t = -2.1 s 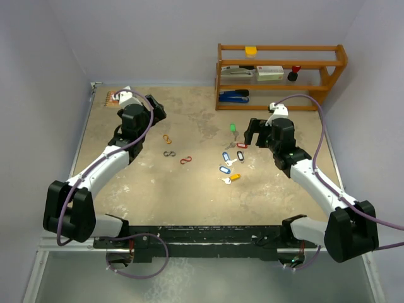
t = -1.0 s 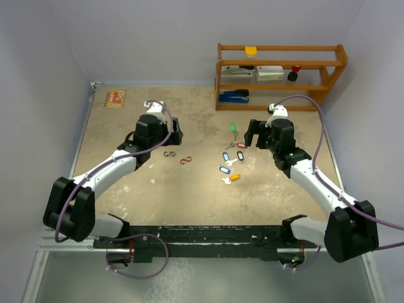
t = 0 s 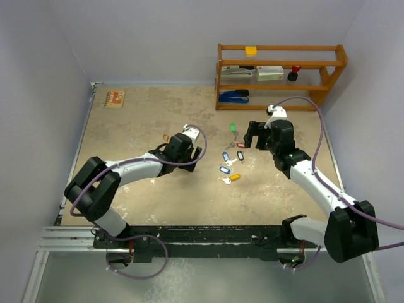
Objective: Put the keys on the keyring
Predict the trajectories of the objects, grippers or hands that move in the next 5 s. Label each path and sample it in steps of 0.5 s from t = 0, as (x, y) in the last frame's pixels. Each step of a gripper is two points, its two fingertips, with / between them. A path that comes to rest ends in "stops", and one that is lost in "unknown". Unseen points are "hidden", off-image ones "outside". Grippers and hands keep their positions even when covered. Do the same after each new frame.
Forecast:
robot's left gripper: (178, 156)/(193, 163) (180, 157)/(193, 163) (181, 157)/(192, 162) (182, 158)/(191, 161) (184, 158)/(190, 160) (186, 156)/(191, 158) (186, 156)/(192, 158) (185, 157)/(191, 158) (185, 157)/(190, 159) (186, 158)/(187, 158) (184, 158)/(185, 159)

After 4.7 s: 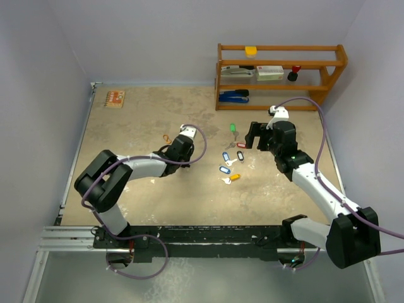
key with blue tag: (228, 159) (228, 159) (228, 159) (228, 159) (228, 159) (228, 158) (228, 155) (228, 149) (225, 145) stops
robot's left gripper: (186, 158)/(187, 158) (185, 146)/(186, 146) (194, 116)/(195, 116) (191, 123)/(192, 123) (191, 123)/(191, 123) (191, 123)/(191, 123) (191, 123)/(192, 123) (205, 127)/(206, 127) (217, 129)/(218, 129) (221, 131)/(222, 131) (222, 133)/(223, 133)
robot's right gripper: (246, 137)/(267, 136) (241, 145)/(258, 144) (230, 150)/(238, 149) (225, 156)/(231, 155) (227, 160)/(231, 159) (227, 160)/(229, 160) (230, 155)/(230, 155) (229, 147)/(229, 147) (227, 142)/(227, 142) (226, 138)/(226, 138) (226, 138)/(226, 138)

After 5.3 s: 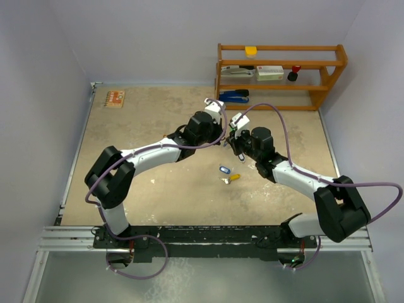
red S-shaped carabiner: (222, 136) (223, 136) (223, 136) (223, 135) (223, 135) (221, 133) (213, 132) (208, 131) (205, 131) (201, 131) hidden
key with blue tag: (225, 143) (225, 143) (224, 143) (223, 143) (223, 142) (220, 140) hidden hidden (208, 137) hidden hidden
robot's left gripper: (224, 133)/(224, 134) (224, 135)/(225, 135) (224, 135)/(225, 135) (224, 135)/(225, 135) (224, 134)/(225, 135) (222, 132)/(223, 132) (212, 127)/(213, 127) (207, 125)/(208, 125) (204, 124)/(205, 124) (199, 123)/(200, 123) (198, 123)/(199, 123)
robot's right gripper: (226, 138)/(226, 138) (226, 138)/(226, 138) (226, 137)/(226, 137) (225, 138)/(225, 138) (223, 139)/(223, 139) (221, 143)/(224, 140) (226, 143)/(230, 141) (226, 153)/(230, 152) (222, 157)/(227, 156) (219, 165)/(223, 164) (218, 166)/(221, 165)

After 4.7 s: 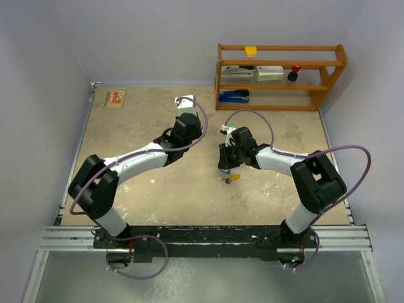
red S-shaped carabiner: hidden hidden (200, 128) (206, 129) (212, 129) (216, 129) (218, 130) stops
key with blue tag: hidden hidden (201, 134) (205, 137) (210, 139) (216, 138) (217, 139) (217, 140) (219, 140) (219, 141) (215, 141)
key with blue tag: (224, 169) (224, 169) (225, 167) (223, 155) (224, 148) (225, 140) (225, 137) (223, 137) stops
robot's left gripper: (198, 123)/(199, 123) (197, 122)/(198, 122) (197, 122)/(198, 122) (205, 125)/(206, 125) (213, 128)/(214, 128) (216, 127)/(217, 127) (218, 130)/(219, 130) (220, 132)/(221, 132) stops
robot's right gripper: (218, 166)/(222, 165) (218, 165)/(220, 165) (221, 164)/(221, 164) (223, 149)/(223, 149) (224, 144)/(224, 144) (225, 135)/(225, 135) (225, 132)/(225, 132) (224, 132)/(224, 132) (223, 134)/(223, 134) stops

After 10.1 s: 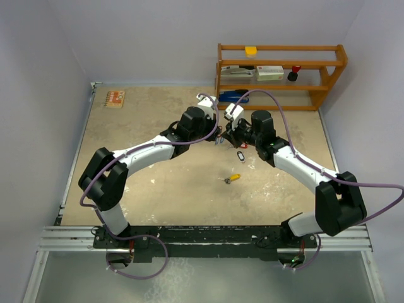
red S-shaped carabiner: (220, 131) (220, 130) (218, 128) (214, 129) (214, 127) (212, 126) (207, 124) (201, 132) (197, 131) stops
key with blue tag: (217, 141) (218, 140) (215, 136) (213, 139) (212, 137) (211, 136) (204, 135) (200, 137) stops
key with blue tag: (222, 139) (220, 139) (217, 136) (214, 140) (214, 138) (213, 136) (205, 135) (208, 137) (206, 133) stops
robot's left gripper: (220, 131)/(221, 131) (220, 130)/(221, 130) (218, 127)/(219, 127) (213, 127)/(214, 127) (214, 126)/(215, 126) (213, 125)/(214, 125) (206, 124)/(208, 123) (200, 121)/(203, 120) (190, 121)/(201, 118) (165, 124)/(181, 118) (160, 136)/(177, 130)
robot's right gripper: (221, 135)/(221, 135) (220, 135)/(220, 135) (218, 147)/(227, 136) (231, 140)/(251, 133) (230, 141)/(249, 135) (230, 140)/(248, 135) (230, 140)/(249, 135) (230, 140)/(249, 135) (232, 141)/(252, 136) (233, 144)/(252, 141) (233, 145)/(253, 141)

